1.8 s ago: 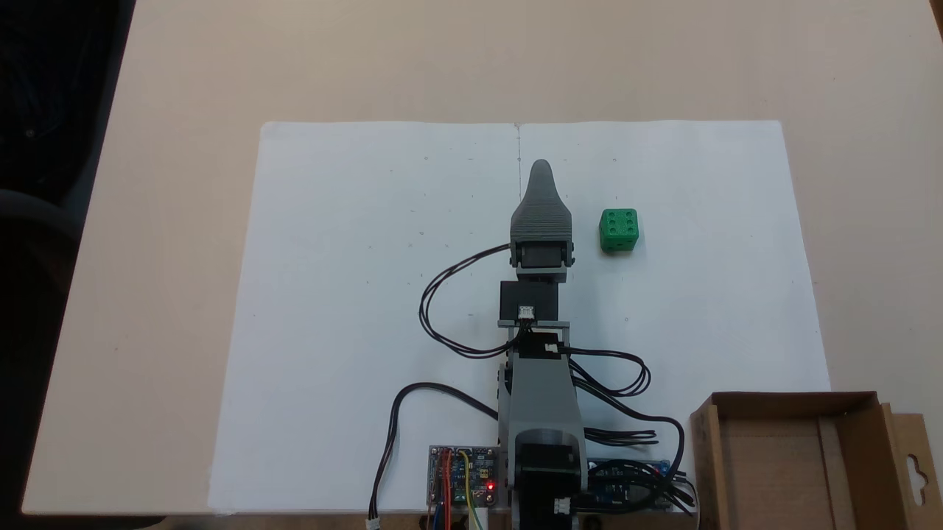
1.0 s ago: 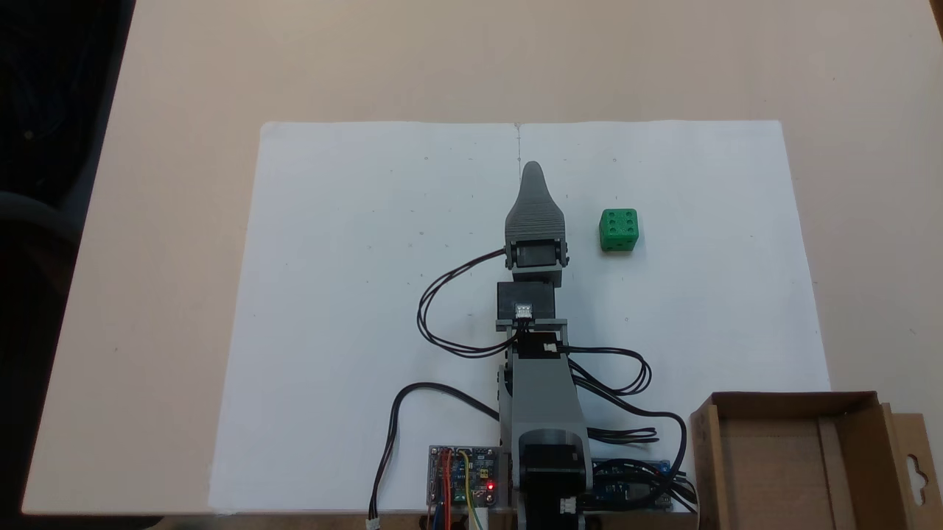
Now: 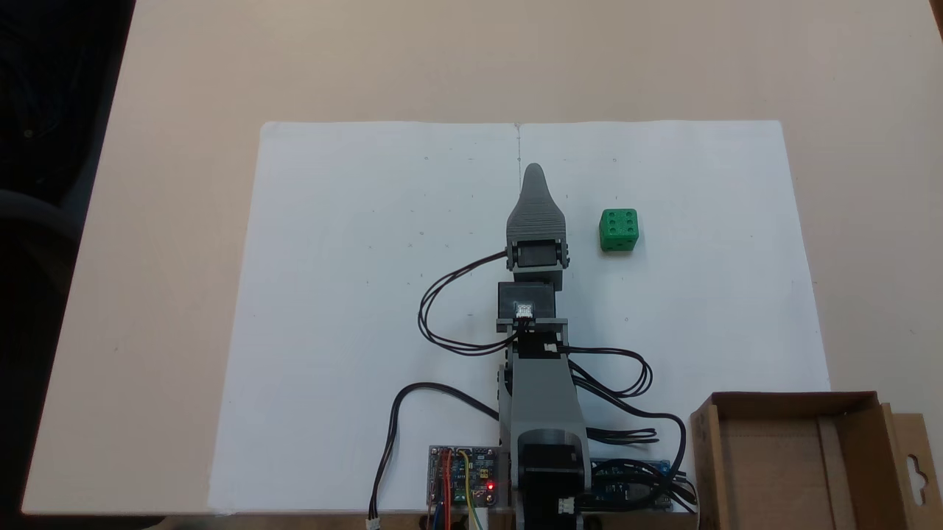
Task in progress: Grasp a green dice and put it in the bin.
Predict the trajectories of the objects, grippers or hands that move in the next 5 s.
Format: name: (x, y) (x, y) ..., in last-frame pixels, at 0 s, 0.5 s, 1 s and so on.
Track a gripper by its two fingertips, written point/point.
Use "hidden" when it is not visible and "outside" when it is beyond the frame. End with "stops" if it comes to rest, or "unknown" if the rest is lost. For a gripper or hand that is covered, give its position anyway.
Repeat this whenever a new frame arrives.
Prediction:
gripper: (533, 165)/(533, 187) (533, 162)/(533, 189) (560, 115)/(557, 161) (558, 149)/(555, 204) (588, 144)/(586, 197) (628, 163)/(622, 212) (622, 176)/(617, 222) (624, 176)/(622, 221) (620, 184)/(619, 227) stops

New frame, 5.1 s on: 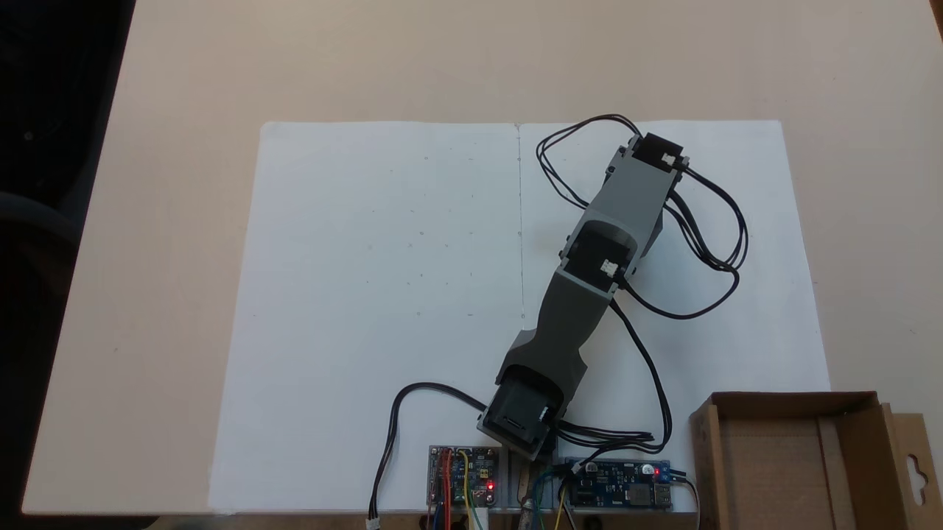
gripper: (624, 193)/(623, 228) (623, 206)/(622, 229) (654, 184)/(645, 207) (802, 212)/(773, 227) (935, 390)/(896, 390) (911, 468)/(874, 469) (907, 461)/(845, 465) (935, 412)/(871, 423) outside/(898, 163) (718, 21)/(688, 73) (571, 77)/(559, 126)

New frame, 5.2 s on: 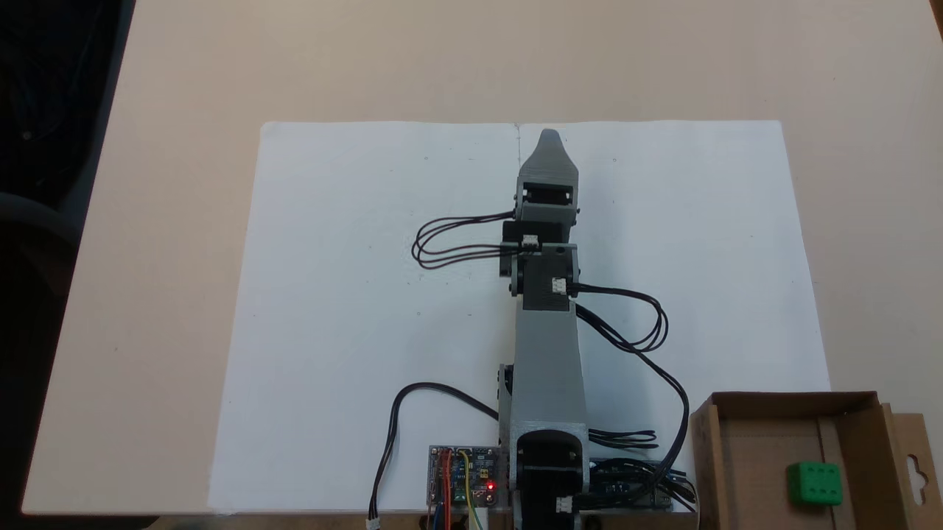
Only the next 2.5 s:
gripper: (545, 112)/(537, 159) (529, 173)/(525, 214) (531, 176)/(529, 207) (541, 163)/(538, 186) stops

